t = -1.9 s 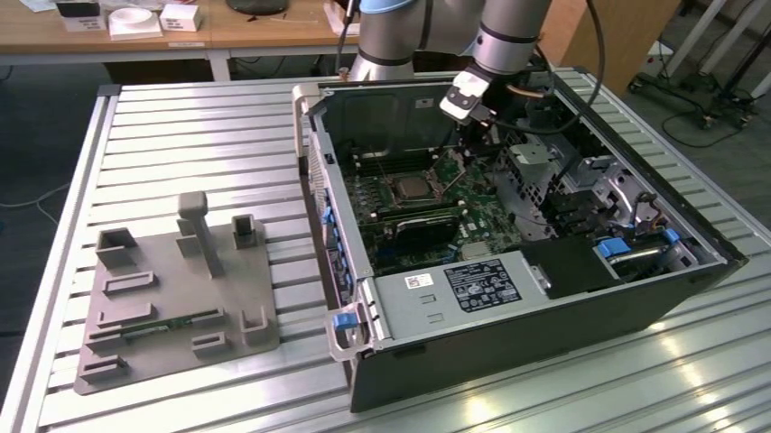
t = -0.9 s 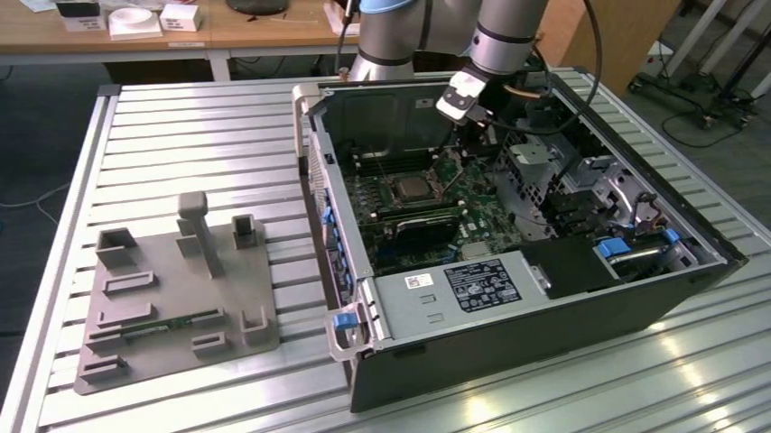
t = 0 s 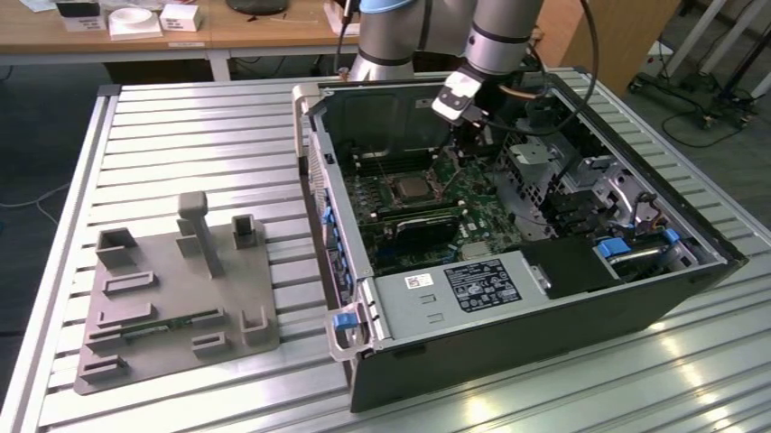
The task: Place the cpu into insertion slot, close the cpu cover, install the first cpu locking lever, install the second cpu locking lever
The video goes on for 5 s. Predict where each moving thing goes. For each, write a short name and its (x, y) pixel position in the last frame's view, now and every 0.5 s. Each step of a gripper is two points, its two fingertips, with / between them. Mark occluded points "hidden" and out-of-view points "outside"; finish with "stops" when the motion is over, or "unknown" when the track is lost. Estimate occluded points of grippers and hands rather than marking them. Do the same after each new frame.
gripper: (458, 167)/(458, 167) (457, 167)/(457, 167) (455, 167)/(455, 167) (454, 167)/(453, 167) (452, 168)/(452, 168) (451, 168)/(451, 168) (449, 168)/(449, 168) (447, 168)/(447, 168) stops

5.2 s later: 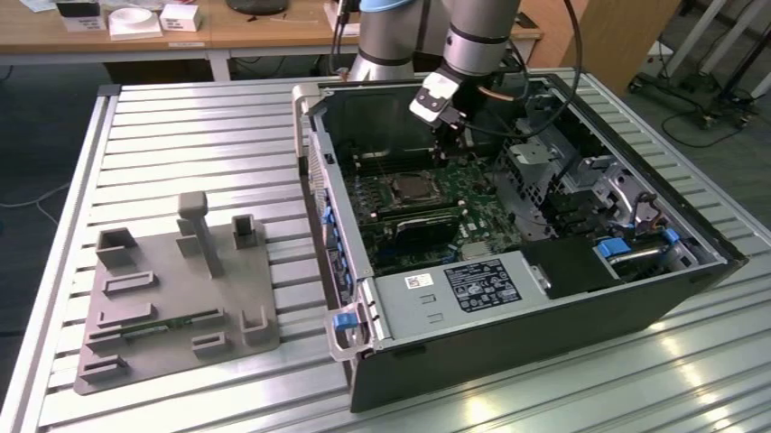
metal cpu socket cover: (432, 168) (431, 168) (428, 170) (424, 171) (421, 173) (419, 175) (416, 179) (414, 183) stops
gripper: (442, 169)/(442, 169) (439, 169)/(439, 169) (432, 171)/(432, 171) (426, 173)/(426, 173) (420, 175)/(420, 175) (414, 178)/(414, 178) (407, 183)/(407, 182) stops

